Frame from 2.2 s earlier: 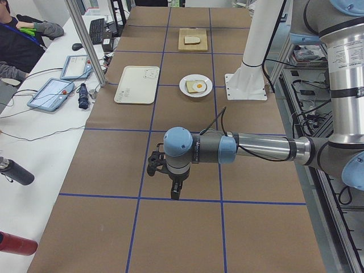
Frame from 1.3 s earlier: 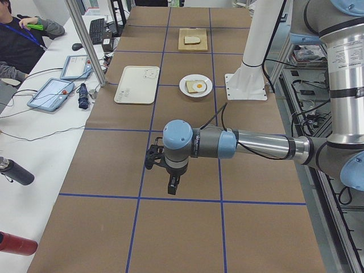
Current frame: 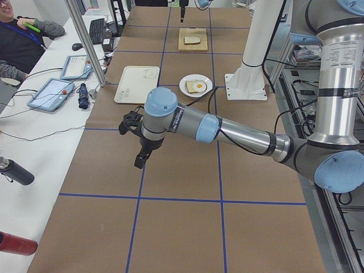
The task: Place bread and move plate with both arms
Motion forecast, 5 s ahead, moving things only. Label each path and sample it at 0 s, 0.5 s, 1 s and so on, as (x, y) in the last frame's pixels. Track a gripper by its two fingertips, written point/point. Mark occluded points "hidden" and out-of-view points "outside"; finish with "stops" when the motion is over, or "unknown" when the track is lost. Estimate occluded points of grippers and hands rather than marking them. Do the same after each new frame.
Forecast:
plain bread slice: (192, 40) (192, 40) (192, 40) (192, 41) (192, 41) (192, 40) (192, 38) (191, 36) (186, 37) (179, 39) (175, 45)
robot's right gripper: (182, 23)/(182, 20) (185, 32)/(186, 29) (189, 38)/(189, 35) (191, 40)/(191, 38) (191, 41)/(191, 39) (192, 40)/(192, 39) (192, 38)/(192, 38) (191, 33)/(191, 33) (189, 26)/(189, 26) (179, 25)/(179, 25) (174, 40)/(174, 40)

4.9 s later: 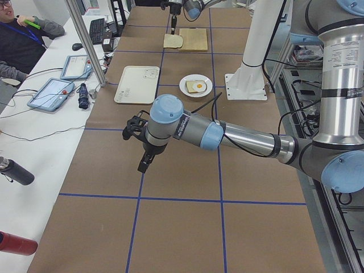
plain bread slice: (173, 41) (181, 59) (195, 75) (198, 80) (197, 81) stops
robot's left gripper: (143, 170)/(154, 151) (143, 172)/(154, 153) (144, 173)/(154, 154) (144, 175)/(154, 156) (145, 175)/(154, 156) (145, 175)/(154, 156) (143, 172)/(153, 154) (136, 161)/(149, 145) (135, 141)/(149, 128) (150, 127)/(159, 112) (172, 112)/(175, 96)
robot's right gripper: (173, 35)/(173, 35) (183, 57)/(183, 57) (197, 73)/(197, 73) (201, 78)/(201, 77) (196, 77)/(196, 77) (193, 78)/(193, 77) (178, 63)/(178, 61) (161, 38)/(162, 33) (167, 21)/(166, 15) (182, 12)/(180, 7) (184, 10)/(183, 4)

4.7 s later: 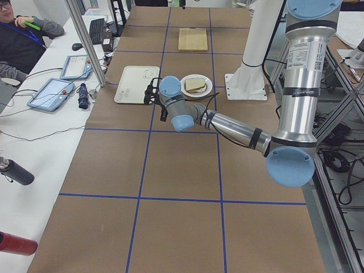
plain bread slice: (195, 84) (195, 84) (195, 84) (195, 84) (195, 84) (195, 84) (195, 83) (195, 83) (195, 82) (193, 79) (186, 73)
white round plate: (196, 86) (196, 86) (196, 86) (196, 86) (196, 86) (196, 86) (196, 86) (196, 85) (196, 84) (194, 81) (187, 75)
bread slice with fried egg: (196, 86) (196, 86) (196, 86) (196, 86) (196, 86) (196, 86) (196, 86) (196, 86) (196, 85) (194, 82) (187, 75)
robot's left gripper: (162, 118)/(167, 102) (180, 107)/(181, 92) (196, 100)/(197, 86) (198, 97)/(198, 89) (198, 97)/(198, 91) (199, 97)/(199, 91) (198, 100)/(199, 94) (198, 97)/(198, 93) (198, 95)/(198, 92) (199, 92)/(199, 91) (198, 86)/(198, 85)

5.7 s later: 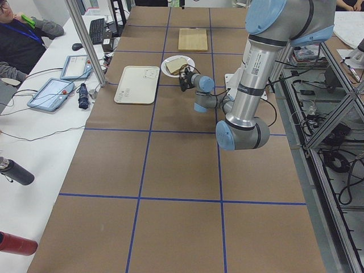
plain bread slice: (176, 64) (155, 70) (135, 76) (135, 78) stops
white round plate: (177, 66) (157, 72) (137, 77) (137, 79) stops
bread slice with fried egg: (177, 67) (156, 72) (136, 78) (136, 80) stops
robot's left gripper: (180, 74)/(180, 73) (157, 79)/(157, 78) (148, 83)/(148, 82) (146, 84)/(146, 83) (149, 85)/(145, 78) (156, 88)/(153, 75) (159, 97)/(161, 87) (144, 116)/(153, 108) (135, 147)/(146, 135) (142, 181)/(152, 165) (157, 194)/(163, 176)

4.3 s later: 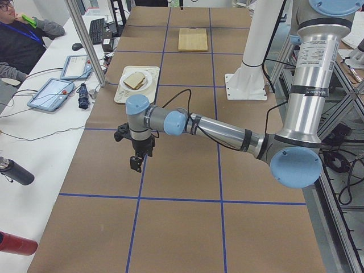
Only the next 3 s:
robot's left gripper: (139, 170)/(149, 156) (152, 191)/(160, 173) (162, 199)/(167, 180) stops

